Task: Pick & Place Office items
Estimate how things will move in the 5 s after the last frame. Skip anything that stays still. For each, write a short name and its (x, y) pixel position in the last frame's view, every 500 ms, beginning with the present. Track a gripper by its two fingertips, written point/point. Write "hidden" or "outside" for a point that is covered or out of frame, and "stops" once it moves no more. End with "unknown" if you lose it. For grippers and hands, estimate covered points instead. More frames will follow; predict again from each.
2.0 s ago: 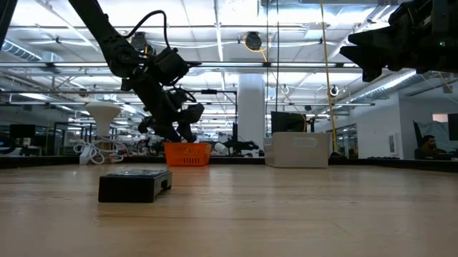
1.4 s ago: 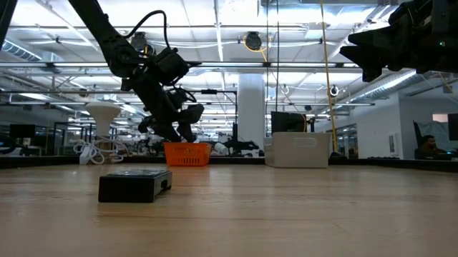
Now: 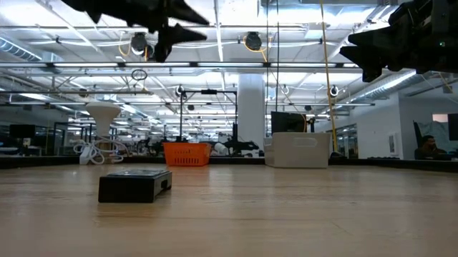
black hard drive: (135, 185) (135, 185) (135, 185) (135, 185) (118, 182) (96, 178) (69, 175) (69, 174) (71, 173) (69, 173) (67, 173)
robot's left gripper: (207, 38)/(209, 26) outside outside (173, 82)/(167, 60) (175, 161)/(165, 156) (126, 171)/(109, 189) (74, 148)/(71, 159) (55, 161)/(72, 167) (108, 164)/(120, 163) (64, 157)/(93, 161) (48, 161)/(80, 166)

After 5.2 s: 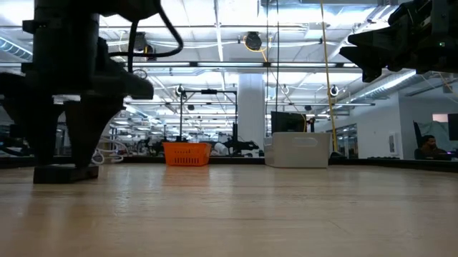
robot's left gripper: (43, 163)/(77, 168) (48, 180)/(81, 184) (63, 180)/(92, 183) (69, 179)/(98, 182) (69, 179)/(98, 182) (59, 177)/(87, 182) (48, 176)/(75, 183) (34, 174)/(60, 183) (34, 174)/(59, 183) (35, 175)/(60, 184) (39, 176)/(61, 183)

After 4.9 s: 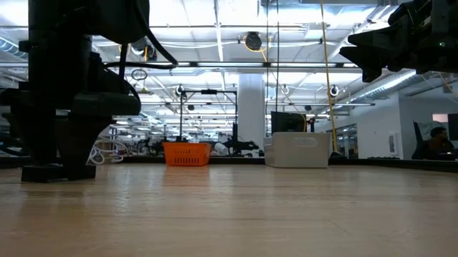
black hard drive: (58, 173) (58, 173) (58, 173) (58, 173) (59, 173) (105, 138) (163, 95) (197, 82) (196, 116) (196, 138) hidden
robot's left gripper: (36, 175)/(61, 184) (47, 178)/(67, 184) (48, 178)/(66, 183) (49, 179)/(67, 183) (50, 179)/(67, 183) (121, 155)/(134, 158) (175, 94)/(187, 92) (201, 77)/(210, 72) (196, 118)/(206, 116) (194, 143)/(205, 142) (192, 143)/(206, 140)

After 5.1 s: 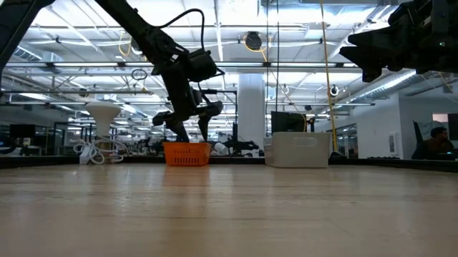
robot's left gripper: (191, 143)/(207, 140) (189, 113)/(207, 105) (163, 63)/(173, 46) (157, 104)/(163, 89) (166, 93)/(159, 69) (135, 40)/(112, 13) (122, 17)/outside (112, 13)/outside (107, 20)/outside (104, 13)/outside (101, 4)/outside

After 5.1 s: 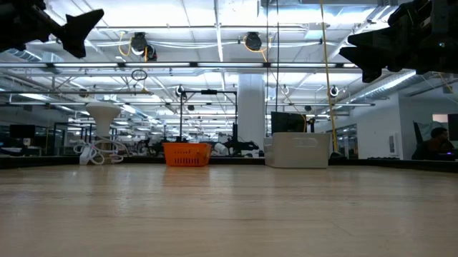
robot's left gripper: (102, 9)/outside (105, 32)/(75, 6) (105, 57)/(75, 36) (106, 52)/(75, 32) stops
robot's right gripper: (349, 49)/(342, 58) (349, 49)/(342, 58) (349, 49)/(342, 58) (349, 49)/(342, 58) (352, 71)/(345, 79) (360, 53)/(351, 61) (366, 63)/(357, 70) (367, 67)/(357, 73) stops

